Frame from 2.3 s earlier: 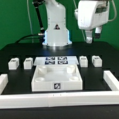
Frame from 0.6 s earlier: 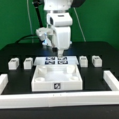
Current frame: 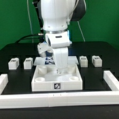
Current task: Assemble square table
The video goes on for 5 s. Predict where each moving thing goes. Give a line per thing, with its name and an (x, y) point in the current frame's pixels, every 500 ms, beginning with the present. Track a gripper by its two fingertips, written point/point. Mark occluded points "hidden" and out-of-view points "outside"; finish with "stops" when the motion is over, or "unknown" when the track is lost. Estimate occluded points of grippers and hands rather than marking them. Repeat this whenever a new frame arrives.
white square tabletop: (57, 78) (57, 78) (62, 79) (62, 79) (80, 82) (85, 83) (87, 84) stops
gripper: (59, 73)/(56, 66) (58, 73)/(56, 67) (57, 70)/(57, 69) (57, 70)/(57, 69) (72, 73)/(72, 72) (82, 75)/(82, 74) (82, 76)/(82, 73) (83, 79)/(81, 70) (83, 79)/(81, 70) (84, 65)/(84, 58) (95, 54)/(104, 48)

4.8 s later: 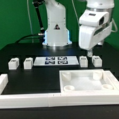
white table leg: (97, 61) (97, 61) (97, 61) (97, 61) (97, 61) (97, 61) (97, 61) (98, 61) (99, 61) (99, 56) (95, 43)
gripper: (91, 56)/(97, 50) (95, 54)/(107, 50) (95, 58)/(111, 56) (93, 57)/(108, 55) (92, 57)/(107, 55) (96, 59)/(110, 58) (93, 60)/(107, 58) (93, 61)/(107, 60) (97, 61)/(103, 60) (97, 60)/(103, 59) (91, 39)/(98, 38)

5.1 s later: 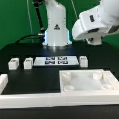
white table leg: (94, 40) (95, 45) (97, 47) (100, 51) (107, 58) (110, 65) (110, 71) (109, 74) (109, 76) (108, 76) (108, 76)
gripper: (92, 41)/(99, 40) (92, 44)/(100, 43) (93, 44)/(101, 42) (95, 47)/(104, 45) (102, 50)/(111, 49) (105, 58)/(114, 56) (104, 65)/(113, 64) (103, 69)/(112, 67) (103, 71)/(112, 70) (98, 72)/(117, 69) (97, 73)/(118, 69)

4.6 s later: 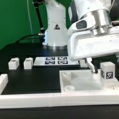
gripper: (98, 73)/(117, 69) (97, 73)/(118, 69) (97, 65)/(118, 61) (99, 68)/outside (98, 72)/(118, 67) (103, 70)/(113, 69) (103, 70)/(111, 72) (109, 70)/(114, 72) (104, 70)/(116, 72) (97, 72)/outside (100, 72)/outside

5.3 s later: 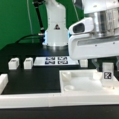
gripper: (103, 72)/(114, 70) (102, 71)/(110, 72) (101, 71)/(109, 73) (97, 72)/(118, 72) (98, 74)/outside (103, 73)/(114, 71) (100, 72)/(110, 72) (100, 71)/(106, 73) (101, 70)/(112, 74) (99, 72)/outside (100, 75)/outside

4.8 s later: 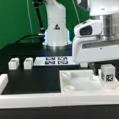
gripper: (98, 75)/outside (103, 74)/(115, 74) (104, 74)/(112, 76) (105, 74)/(111, 76) (103, 73)/(114, 78) (100, 74)/outside (99, 76)/outside (103, 75)/(114, 75) (103, 74)/(112, 76) (106, 73)/(111, 76) (108, 74)/(109, 78)

